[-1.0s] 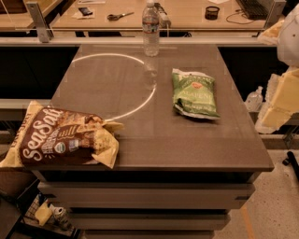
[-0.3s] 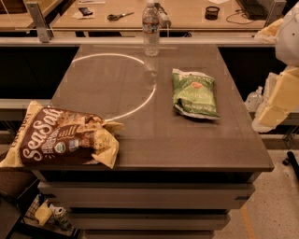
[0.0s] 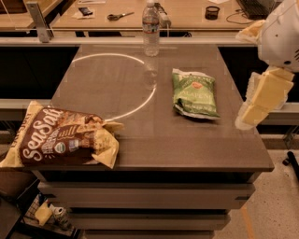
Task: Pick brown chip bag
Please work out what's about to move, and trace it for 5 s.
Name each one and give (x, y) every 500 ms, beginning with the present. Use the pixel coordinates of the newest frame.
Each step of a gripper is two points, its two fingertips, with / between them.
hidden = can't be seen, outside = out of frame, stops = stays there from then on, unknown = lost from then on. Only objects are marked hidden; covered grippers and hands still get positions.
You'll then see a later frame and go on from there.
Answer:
brown chip bag: (64, 138) (64, 138) (64, 138) (64, 138) (64, 138) (64, 138) (64, 138) (64, 138) (64, 138) (60, 136) (56, 135)
robot gripper with yellow fingers: (242, 125)/(238, 36) (199, 131)/(193, 48) (165, 136)/(159, 58) (150, 140)/(146, 64) (140, 141)/(138, 67) (126, 148)/(125, 77) (113, 158)/(115, 88) (93, 167)/(99, 99) (72, 176)/(83, 110) (70, 168)/(80, 117) (68, 160)/(77, 124)

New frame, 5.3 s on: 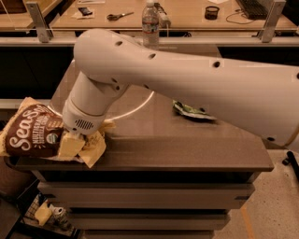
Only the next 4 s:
brown chip bag: (53, 134) (52, 133) (52, 132) (52, 131) (54, 128) (53, 123) (56, 113) (63, 99) (71, 78)
robot gripper with yellow fingers: (67, 155)/(75, 128) (66, 153)/(74, 127) (66, 152)/(74, 127) (67, 150)/(74, 125) (69, 143)/(76, 120) (69, 136)/(75, 113) (72, 127)/(78, 103) (82, 116)/(85, 89) (91, 97)/(93, 70)

